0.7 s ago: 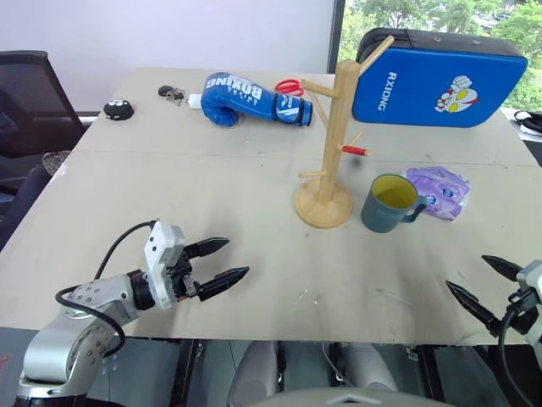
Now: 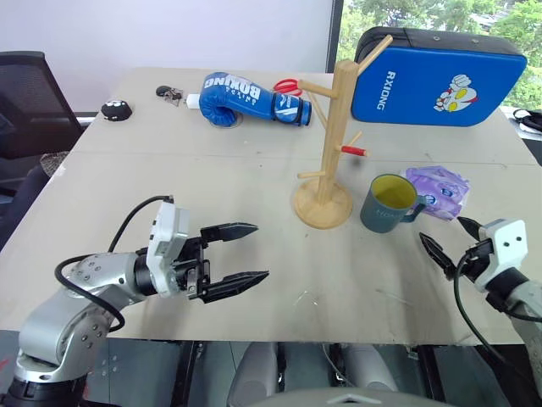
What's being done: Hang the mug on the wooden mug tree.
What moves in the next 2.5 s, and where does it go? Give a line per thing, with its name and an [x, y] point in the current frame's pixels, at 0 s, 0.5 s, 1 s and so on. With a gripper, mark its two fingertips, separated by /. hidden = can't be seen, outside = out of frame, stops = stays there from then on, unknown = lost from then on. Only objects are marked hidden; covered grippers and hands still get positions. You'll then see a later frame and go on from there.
teal mug with yellow interior: [390, 203] [392, 206] [395, 206] [383, 191] [353, 180] [351, 183]
left gripper: [258, 227]/[269, 272] [257, 229]/[269, 276] [249, 220]/[264, 265] [229, 215]/[246, 257] [210, 217]/[228, 259] [212, 219]/[233, 256]
right gripper: [419, 232]/[457, 217] [409, 218]/[432, 207] [412, 205]/[418, 198] [403, 179]/[408, 172] [367, 158]/[375, 145] [383, 191]/[401, 169]

